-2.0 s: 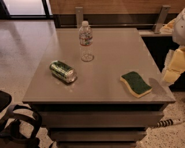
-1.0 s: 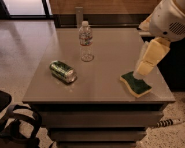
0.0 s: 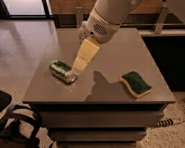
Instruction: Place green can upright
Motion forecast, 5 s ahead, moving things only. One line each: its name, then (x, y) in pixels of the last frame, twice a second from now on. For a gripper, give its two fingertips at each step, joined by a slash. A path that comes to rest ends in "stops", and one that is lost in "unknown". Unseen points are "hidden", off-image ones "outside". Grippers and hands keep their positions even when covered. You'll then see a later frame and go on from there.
robot gripper: (76, 72)/(86, 31) (70, 68)/(84, 29) (64, 64)/(82, 28) (59, 63)/(81, 29) (53, 68)/(78, 36) (47, 73)/(76, 43) (42, 77)/(73, 48) (43, 78)/(76, 53) (47, 79)/(79, 56) (46, 80)/(79, 58) (49, 80)/(77, 60)

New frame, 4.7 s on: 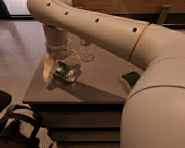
green soda can: (63, 71) (63, 71) (63, 71) (62, 71) (65, 66) (70, 60) (71, 56) (69, 54) (65, 53) (58, 54) (52, 56)
robot gripper: (46, 81)/(79, 58) (50, 79)/(75, 60) (53, 78)/(72, 63) (55, 77)/(69, 63) (59, 72)/(72, 59) (64, 66)/(75, 54) (64, 61)/(73, 51) (61, 59)/(69, 48) (57, 59)/(64, 48) (50, 60)/(57, 48) (44, 61)/(50, 50)

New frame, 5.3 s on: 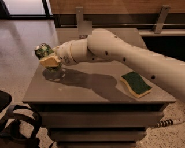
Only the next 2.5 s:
green soda can: (48, 58) (52, 59) (55, 60) stops
robot gripper: (40, 62)/(47, 51) (44, 64)/(50, 52) (48, 65)/(54, 54) (47, 66)/(53, 54) (47, 66)/(53, 54) (46, 67)/(53, 54)

